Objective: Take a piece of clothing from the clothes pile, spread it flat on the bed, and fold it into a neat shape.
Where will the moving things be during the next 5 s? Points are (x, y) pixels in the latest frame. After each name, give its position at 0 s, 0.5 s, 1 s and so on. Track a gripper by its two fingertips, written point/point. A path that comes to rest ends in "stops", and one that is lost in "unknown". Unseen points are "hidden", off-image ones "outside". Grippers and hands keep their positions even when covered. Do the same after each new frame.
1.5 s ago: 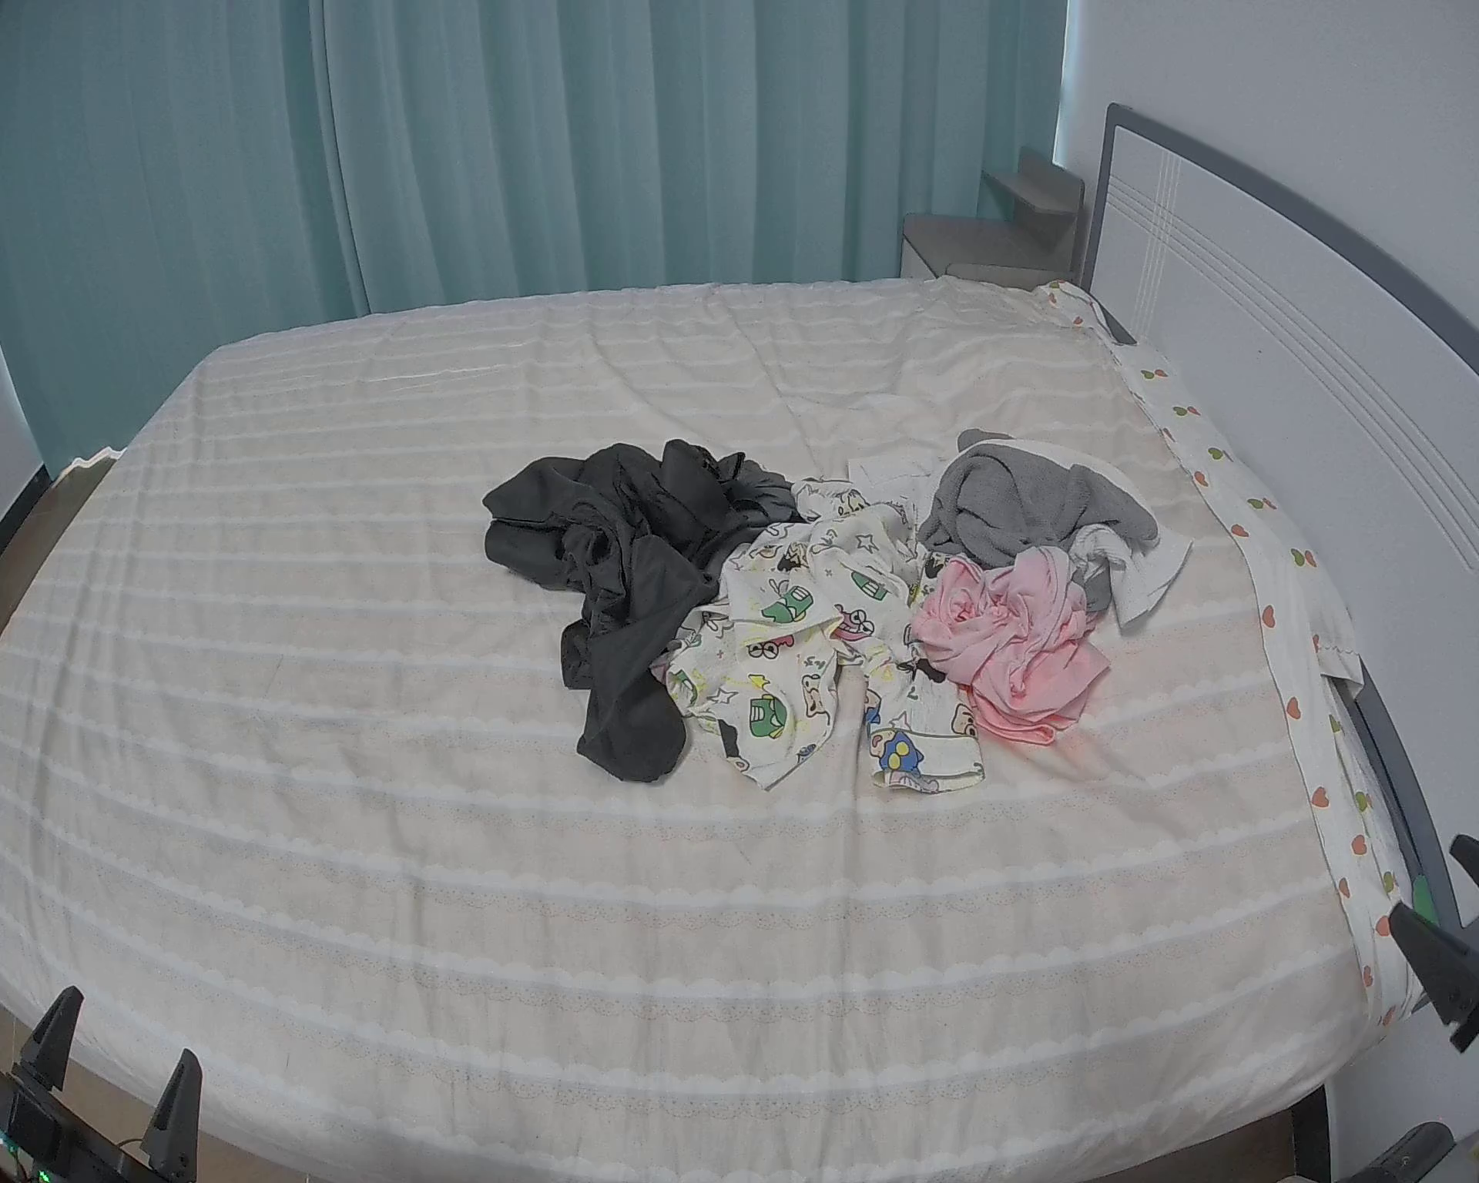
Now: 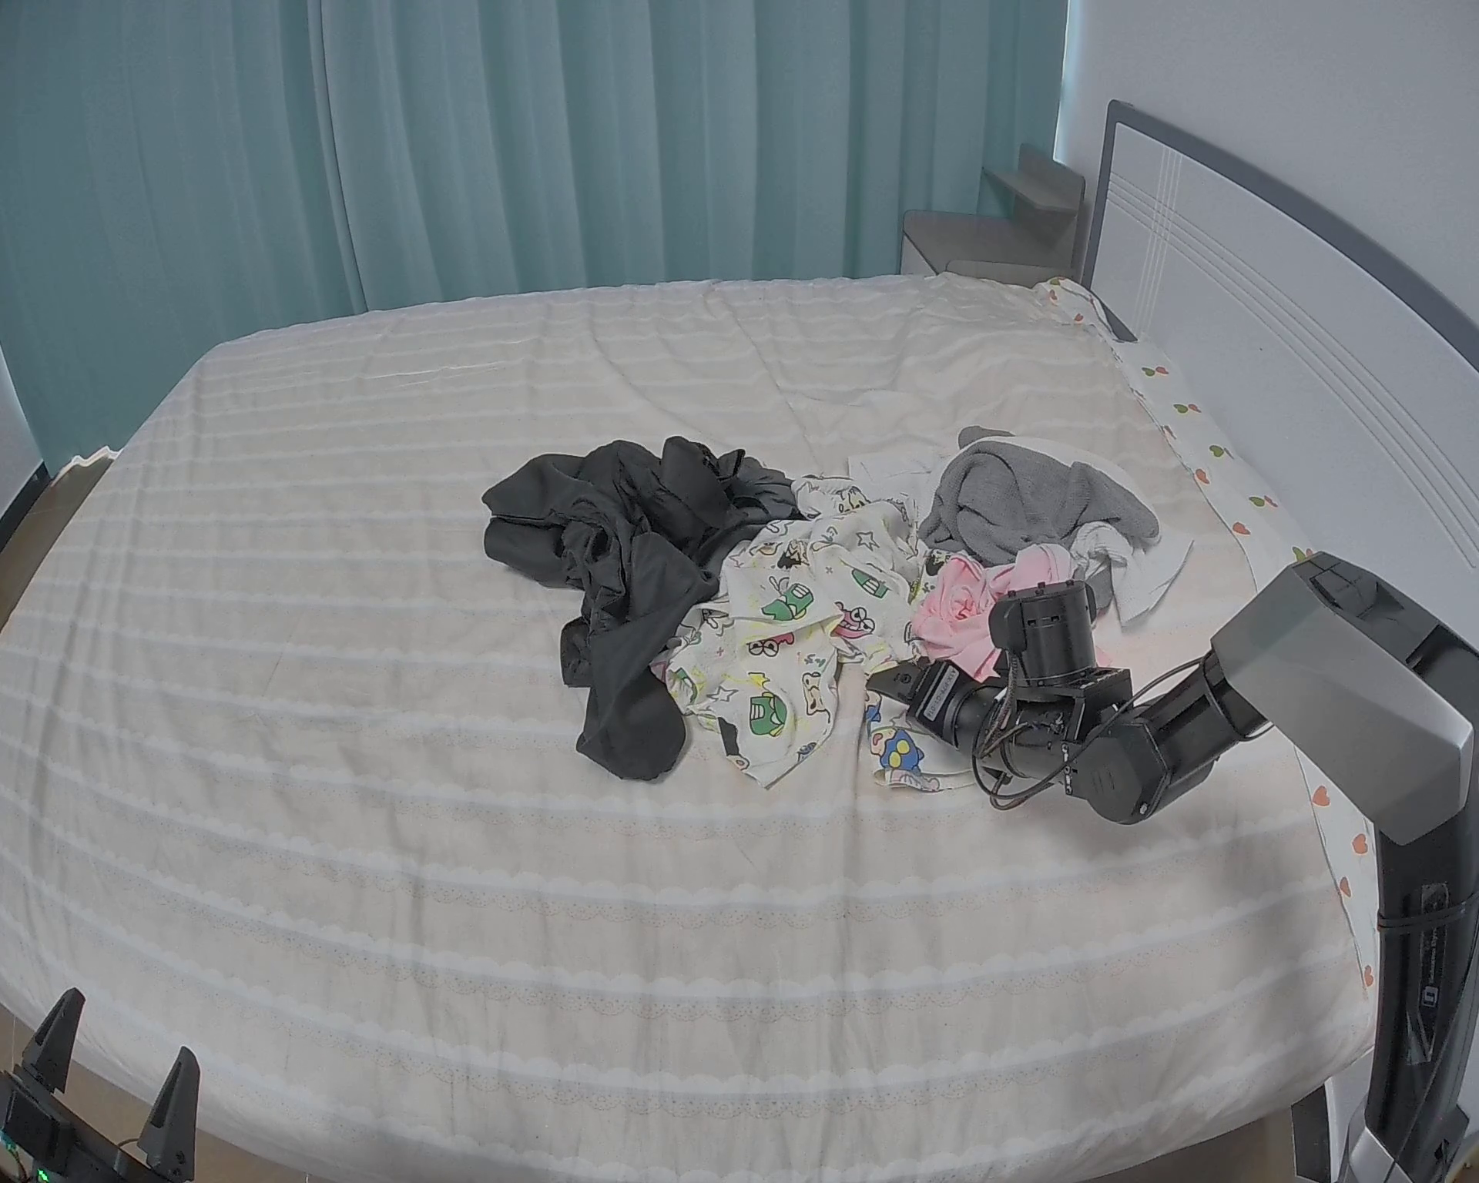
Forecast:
white cartoon-print pajama shirt: (818, 633) (818, 633) (818, 633) (817, 633) (818, 630) (827, 625) (860, 636) (920, 665) (934, 679) (920, 691) (917, 690)
robot's left gripper: (78, 1000)/(180, 1057) (78, 1000)/(180, 1057) (78, 1000)/(180, 1057) (78, 1000)/(180, 1057) (77, 999)/(182, 1058) (51, 970)/(147, 1033) (112, 805)/(190, 887) (429, 818)/(528, 907) (600, 883)/(707, 967) (711, 925)/(839, 991) (710, 875)/(847, 911)
robot's right gripper: (872, 671)/(947, 728) (905, 662)/(985, 710) (876, 695)/(961, 729) (883, 717)/(920, 727) (913, 713)/(918, 715) (960, 639)/(965, 642) (984, 535)/(989, 539) (1019, 326)/(1022, 334) (1014, 192)/(1016, 206) (999, 175)/(1000, 190) (989, 180)/(991, 194)

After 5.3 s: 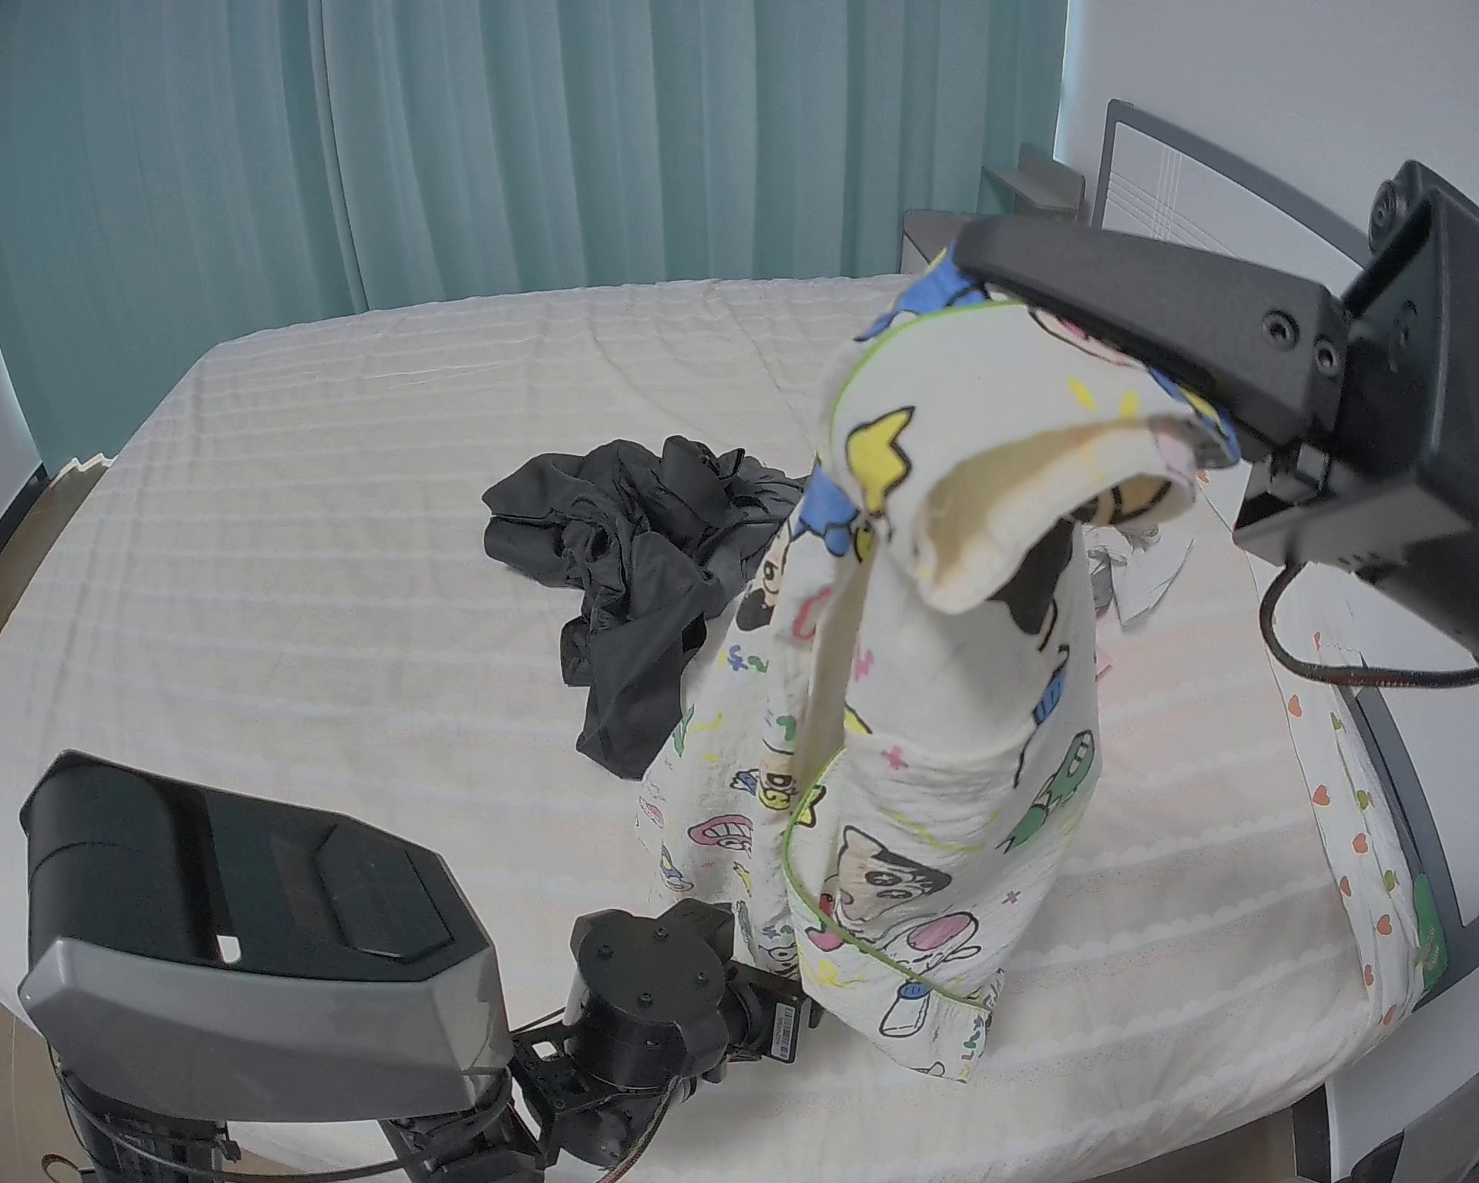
white cartoon-print pajama shirt: (917, 689) (955, 703) (981, 706) (941, 628) (851, 515) (832, 547) (827, 543) (816, 555) (801, 561) (773, 555) (752, 561)
robot's left gripper: (726, 904)/(836, 935) (725, 951)/(731, 953) (610, 749)/(616, 749) (426, 459)/(432, 457) (240, 291)/(245, 287) (227, 356)/(232, 353) (227, 374)/(232, 371) (220, 372)/(224, 369) (202, 373)/(208, 369) (184, 358)/(189, 354) (176, 354)/(180, 350)
robot's right gripper: (992, 182)/(994, 196) (1054, 187)/(1055, 199) (1192, 283)/(1192, 292) (1285, 220)/(1285, 228) (1358, 127)/(1358, 135) (1366, 145)/(1365, 154) (1372, 138)/(1370, 147) (1368, 151)/(1366, 160) (1352, 164)/(1350, 173) (1325, 159)/(1324, 167) (1297, 159)/(1296, 168)

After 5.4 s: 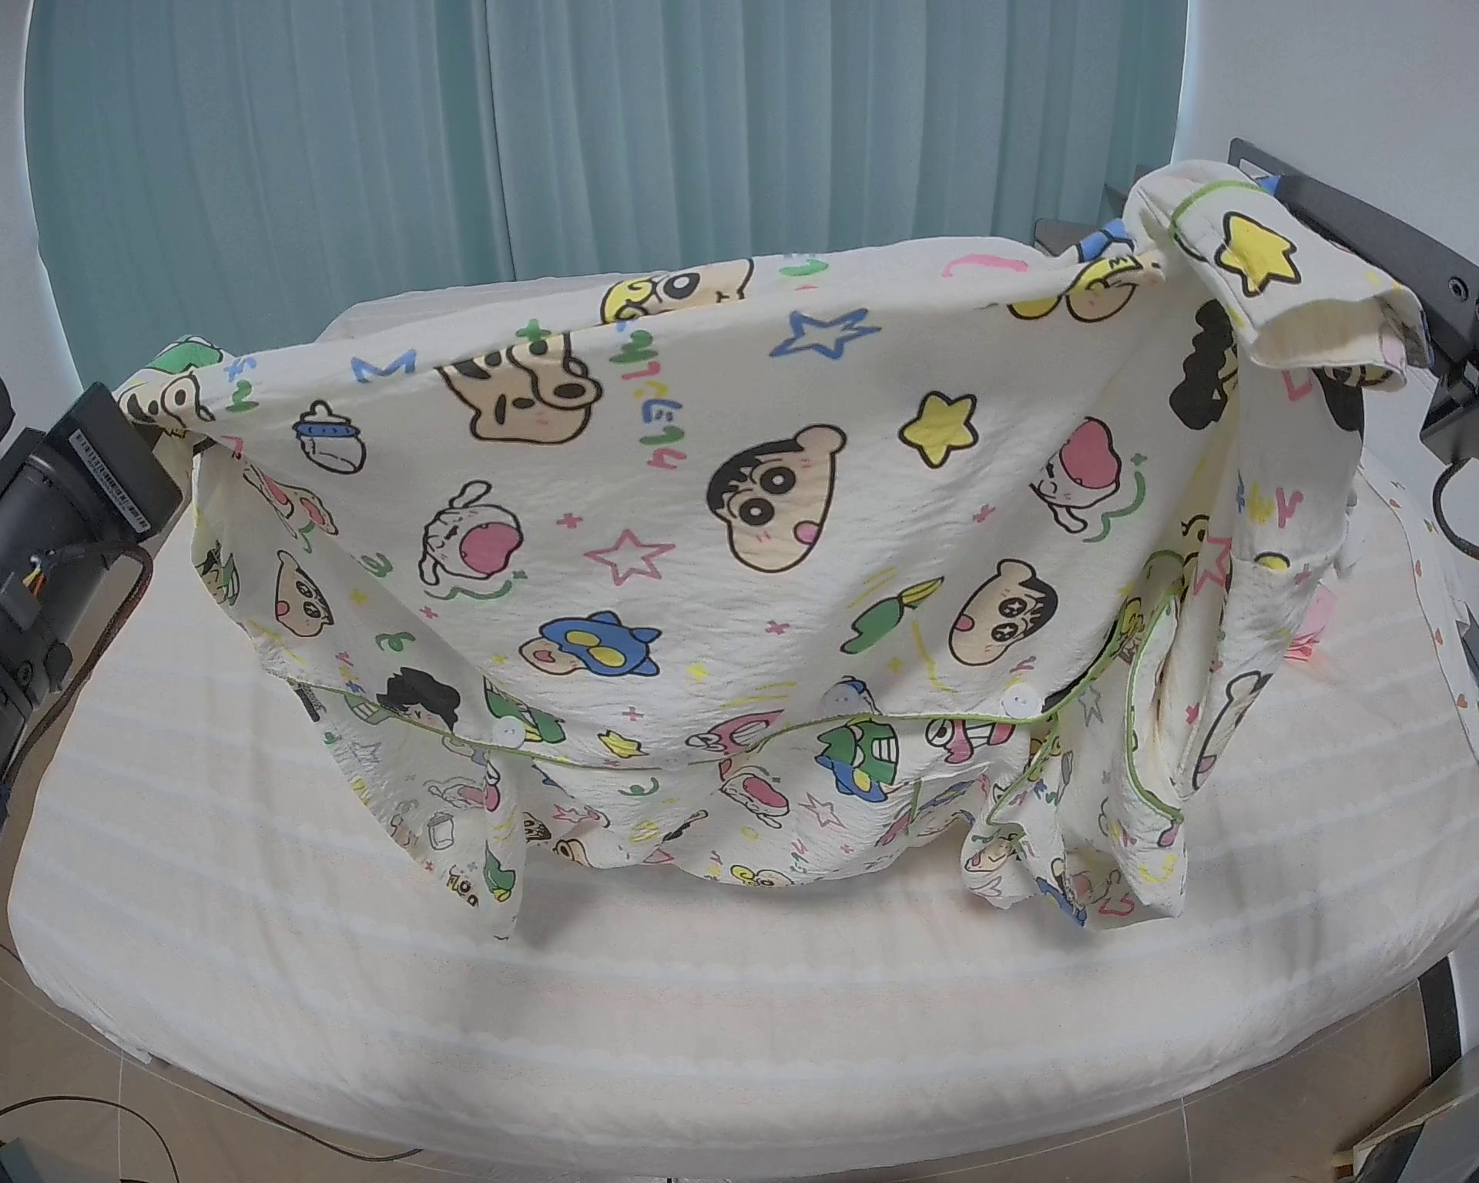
white cartoon-print pajama shirt: (746, 557) (751, 577) (767, 585) (798, 600) (806, 656) (789, 711) (771, 767) (769, 821) (768, 854) (786, 871) (790, 879)
robot's left gripper: (170, 350)/(175, 347) (172, 359)/(177, 355) (181, 407)/(185, 403) (158, 413)/(162, 410) (158, 477)/(162, 474) (258, 568)/(264, 567) (338, 506)/(343, 504) (439, 513)/(444, 511) (477, 581)/(482, 580) (398, 577)/(488, 533) (373, 607)/(458, 561)
robot's right gripper: (1295, 160)/(1294, 168) (1290, 179)/(1289, 187) (1327, 223)/(1324, 231) (1423, 216)/(1418, 223) (1477, 251)/(1470, 256) (1289, 418)/(1287, 421) (1152, 426)/(1155, 429) (1058, 487)/(1062, 489) (1002, 565)/(1007, 567) (1016, 536)/(1020, 538) (1044, 601)/(1048, 604)

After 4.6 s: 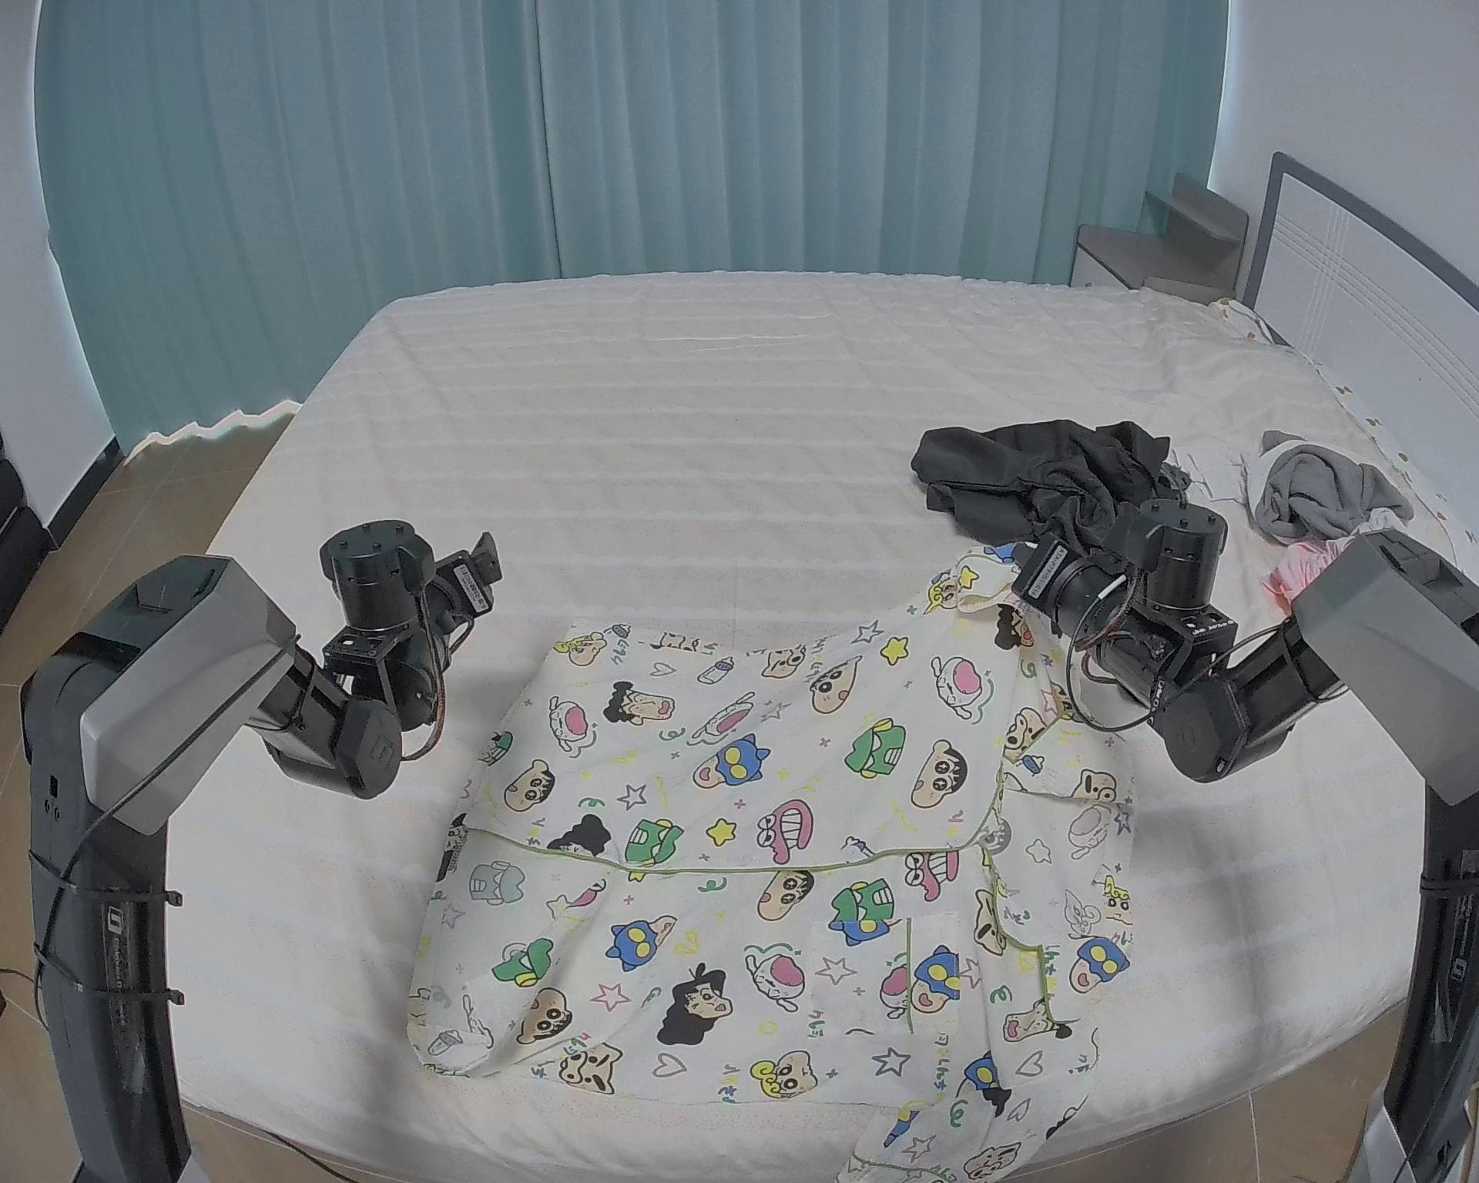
robot's left gripper: (388, 579)/(476, 535) (374, 620)/(458, 572) (395, 698)/(470, 634) (410, 705)/(484, 638) (438, 755)/(514, 694) (470, 865)/(552, 814) (423, 949)/(504, 905) (457, 948)/(514, 908) (458, 883)/(462, 880) (435, 830)/(438, 827) (400, 892)/(455, 829)
robot's right gripper: (1020, 540)/(1024, 542) (1050, 612)/(1054, 615) (1048, 643)/(1050, 648) (1021, 543)/(1064, 627) (1039, 599)/(1087, 683) (1103, 709)/(1152, 788) (1120, 767)/(1165, 837) (1114, 776)/(1161, 844) (1107, 783)/(1154, 849) (1103, 788)/(1151, 853) (1103, 798)/(1155, 860)

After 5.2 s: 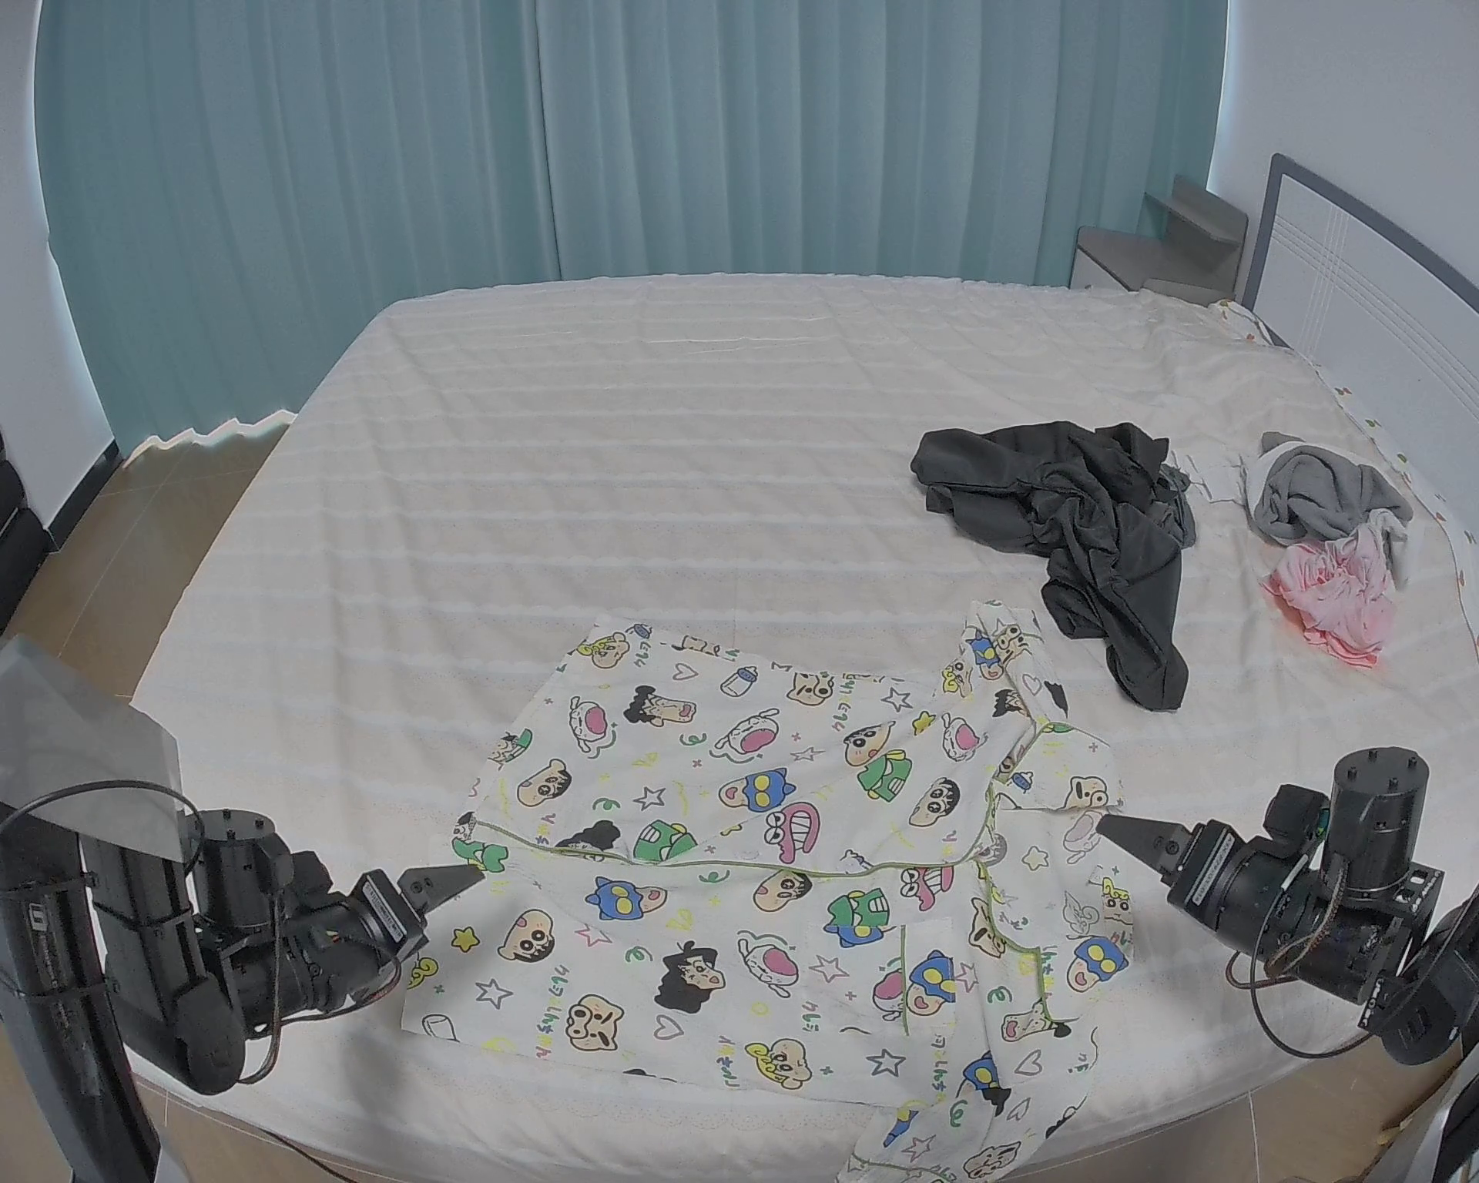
white cartoon-print pajama shirt: (786, 878) (786, 878) (786, 878) (786, 878) (786, 878) (783, 880) (776, 890) (776, 890) (774, 883) (772, 813) (772, 802)
robot's left gripper: (421, 929)/(471, 867) (401, 991)/(487, 952) (411, 1018)/(502, 987) (388, 1012)/(484, 987) (415, 1010)/(490, 989) (437, 1034)/(443, 1033) (404, 1068)/(409, 1067) (375, 1066)/(446, 1064) (373, 1028)/(467, 1000) stops
robot's right gripper: (1105, 811)/(1166, 863) (1097, 841)/(1165, 879) (1087, 849)/(1157, 885) (1083, 854)/(1154, 889) (1083, 854)/(1154, 889) (1081, 851)/(1153, 886) (1085, 886)/(1160, 913) (1076, 922)/(1154, 944) (1052, 984)/(1139, 993) (1027, 1022)/(1114, 1019) (1003, 983)/(1081, 975)

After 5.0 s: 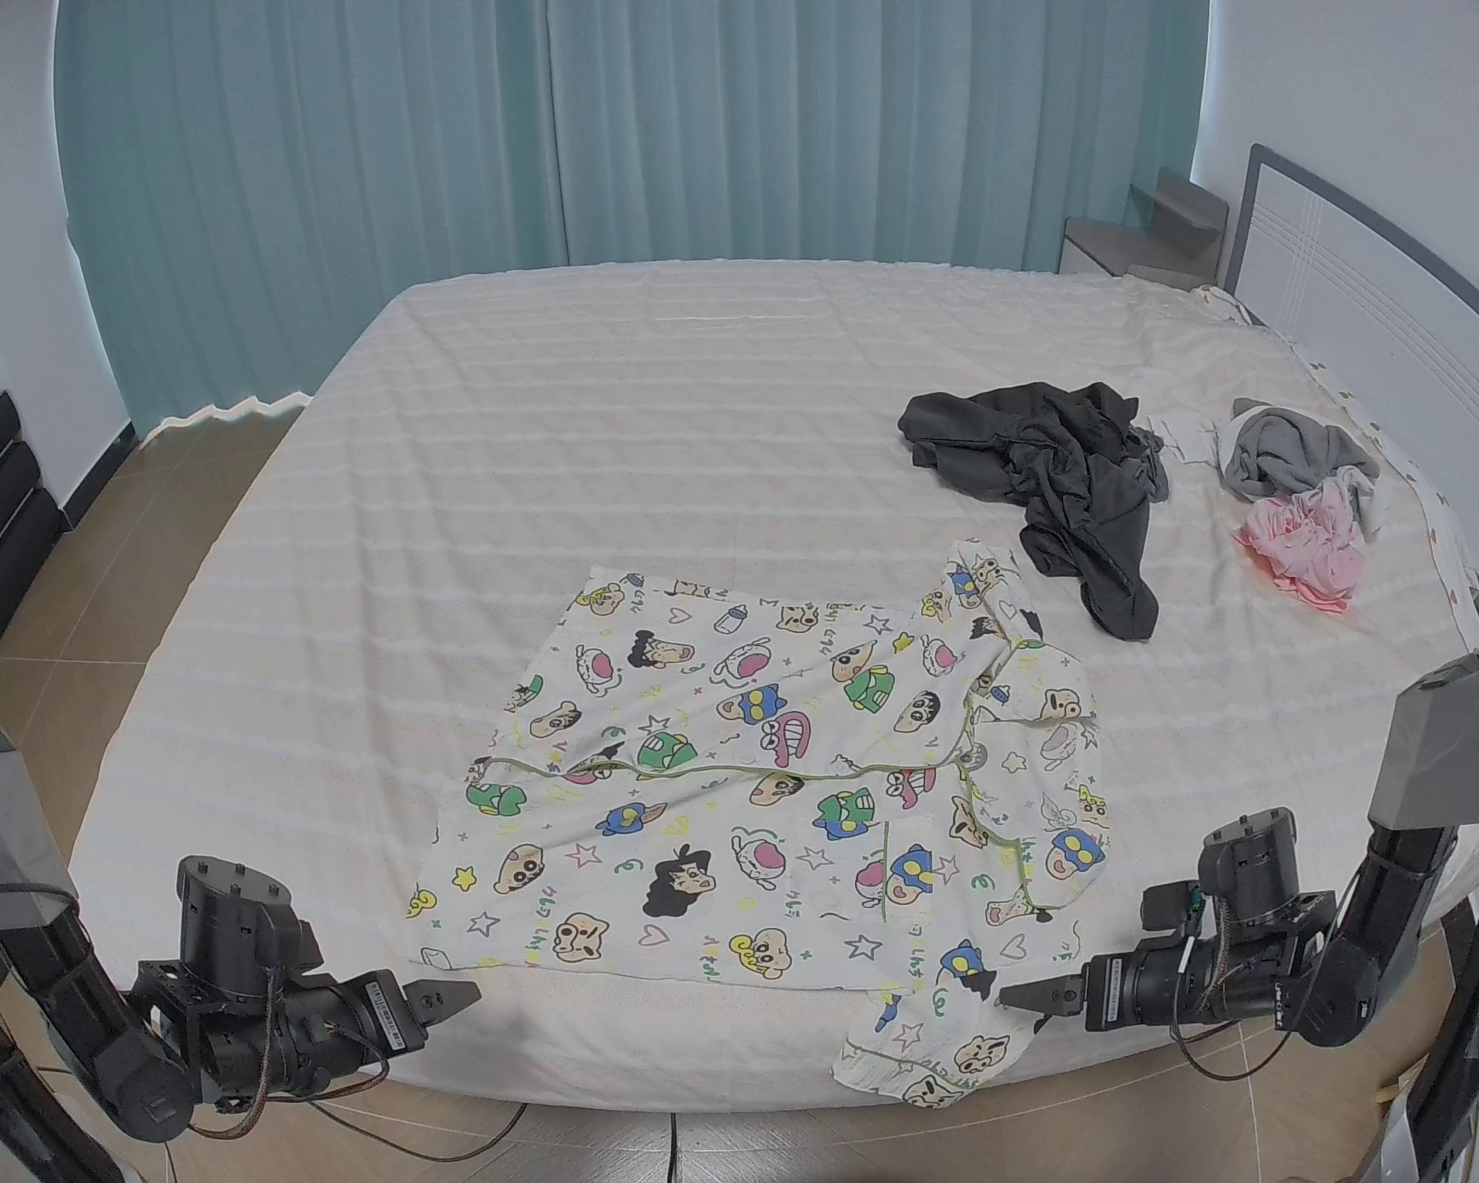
white cartoon-print pajama shirt: (772, 802) (772, 802) (772, 802) (772, 802) (774, 803) (774, 802) (774, 802) (774, 802) (774, 802) (783, 811) (800, 820)
robot's right gripper: (1003, 983)/(1081, 975) (995, 985)/(1070, 980) (979, 982)/(1050, 980) (1030, 1004)/(1033, 1004) (1073, 1013)/(1076, 1012) (1056, 1041)/(1086, 1036) (966, 1042)/(1045, 1018) (952, 1027)/(1027, 1004) (1001, 1020)/(1004, 1019) (1040, 1064)/(1043, 1063) (1070, 1082)/(1073, 1080)

